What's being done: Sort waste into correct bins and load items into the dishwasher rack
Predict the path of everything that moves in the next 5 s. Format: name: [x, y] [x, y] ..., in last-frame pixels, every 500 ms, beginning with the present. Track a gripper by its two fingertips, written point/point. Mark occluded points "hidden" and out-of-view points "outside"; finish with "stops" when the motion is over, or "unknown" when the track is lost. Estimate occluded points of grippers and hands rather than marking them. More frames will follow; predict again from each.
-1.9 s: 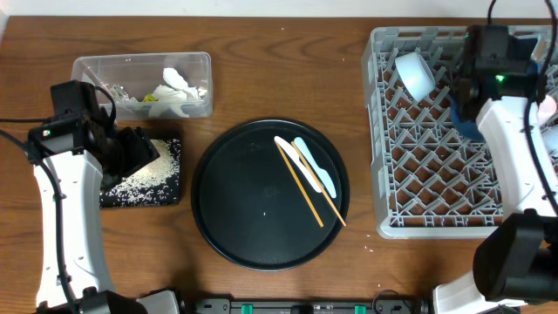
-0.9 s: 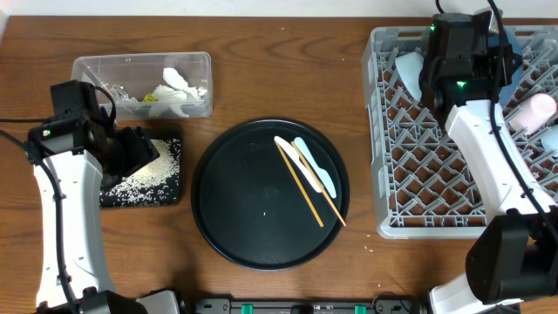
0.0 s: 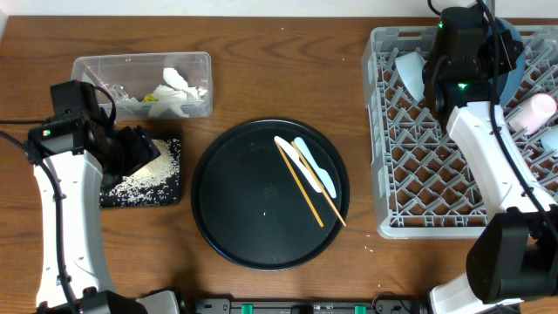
dark blue bowl: [494, 65] [498, 66] [503, 68] [490, 78] [462, 82] [461, 79] [461, 76] [445, 80] [420, 87] [414, 84] [415, 80]
robot's right gripper: [523, 46]/[523, 46] [520, 60]/[520, 60] [530, 51]/[530, 51] [511, 62]/[511, 62] [467, 69]/[496, 59] [447, 78]/[478, 70] [473, 75]/[494, 76] [515, 77]/[518, 78] [482, 88]/[483, 88] [487, 83]/[489, 83] [405, 69]/[405, 69]

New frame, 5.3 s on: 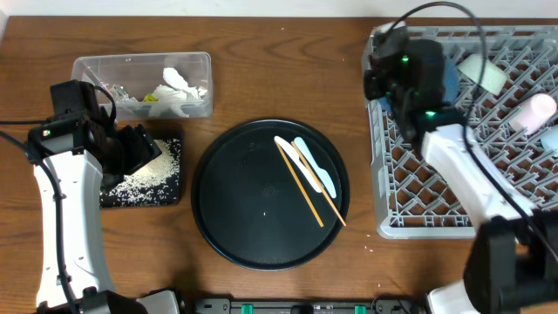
dark blue bowl: [417, 80] [418, 81] [429, 91] stops
wooden chopstick: [299, 184] [299, 184] [299, 184] [299, 184] [299, 184] [299, 184] [299, 184] [299, 184] [298, 185] [299, 172] [382, 135]
robot's right gripper: [367, 56]/[367, 56] [362, 73]/[362, 73] [413, 79]/[413, 79] [417, 92]/[426, 91] [332, 149]/[350, 140] [307, 175]/[317, 168] [298, 192]/[306, 187] [301, 185]/[306, 182] [298, 188]/[298, 188] [296, 174]/[296, 174] [386, 137]/[386, 137]

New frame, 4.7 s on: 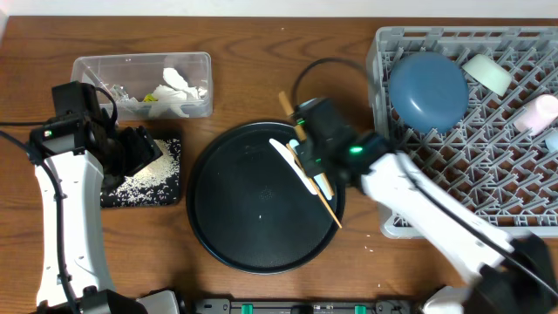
wooden chopstick: [306, 143] [433, 130] [500, 125] [493, 146] [489, 152] [485, 157] stops
robot's right gripper: [315, 148]/[315, 148] [435, 131]/[435, 131] [502, 129]/[502, 129] [496, 146]/[496, 146] [482, 133]/[532, 132] [403, 117]/[429, 110] [304, 166]/[319, 154] [293, 191]/[305, 182] [292, 184]/[305, 175] [295, 177]/[308, 166] [302, 180]/[312, 171]

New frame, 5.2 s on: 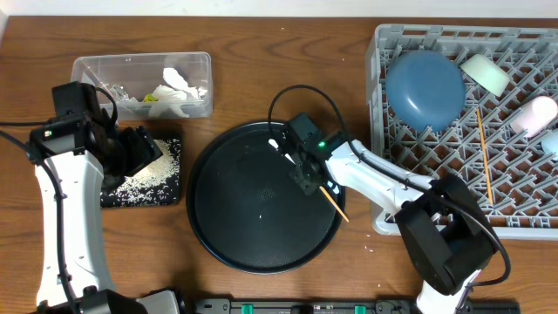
wooden chopstick: [316, 183] [316, 183] [313, 160] [413, 133] [483, 134] [493, 145] [478, 159] hidden hidden [472, 166] [472, 166]
robot's right gripper: [303, 181]/[313, 173] [309, 176]/[309, 176] [308, 149]/[308, 149] [411, 115]/[411, 115] [503, 121]/[503, 121] [493, 136]/[493, 136] [483, 136]/[499, 135] [416, 89]/[434, 82] [307, 145]/[318, 135] [287, 174]/[295, 164] [293, 172]/[302, 163]

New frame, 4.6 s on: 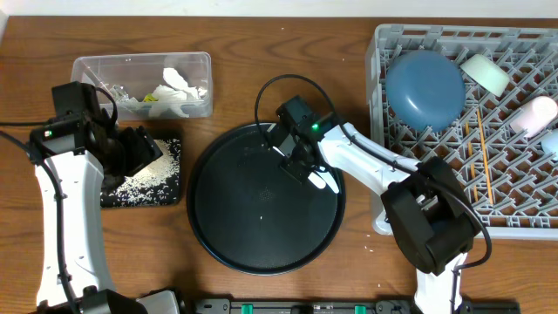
white plastic knife: [296, 164] [299, 167] [302, 170] [301, 169] [305, 172] [313, 179] [315, 179] [315, 175] [311, 169] [322, 161] [380, 130]
light blue plastic knife: [314, 166] [318, 171] [321, 175] [320, 173] [323, 177] [327, 187] [330, 186] stops
robot's right gripper: [288, 174]/[297, 164] [296, 175]/[304, 165] [304, 180]/[309, 174] [303, 176]/[308, 172] [306, 178]/[312, 174] [315, 189]/[321, 184] [318, 185]/[321, 183] [319, 183]/[320, 182] [314, 172]/[315, 171] [315, 168]/[316, 167] [391, 139]/[391, 139]

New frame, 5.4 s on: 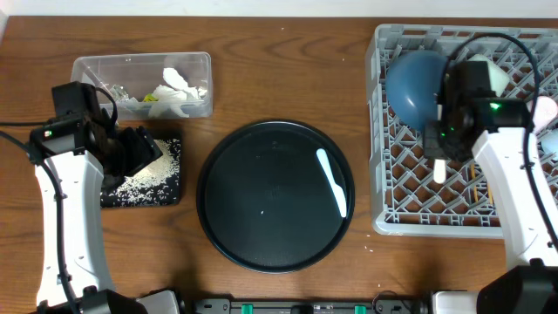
white plastic knife: [439, 137] [440, 158] [435, 175] [437, 185] stops
light blue plastic knife: [332, 183] [332, 183] [332, 183] [332, 183] [332, 183] [332, 183] [332, 183] [332, 184] [333, 185] [330, 187] [317, 189]
robot's right gripper: [442, 148]/[442, 148] [445, 165]/[446, 165] [436, 161]/[458, 162] [395, 123]/[417, 122] [330, 155]/[348, 147] [319, 177]/[337, 171] [320, 172]/[335, 168] [326, 172]/[329, 171] [327, 173]/[329, 172] [328, 165]/[330, 165] [333, 160]/[334, 160]

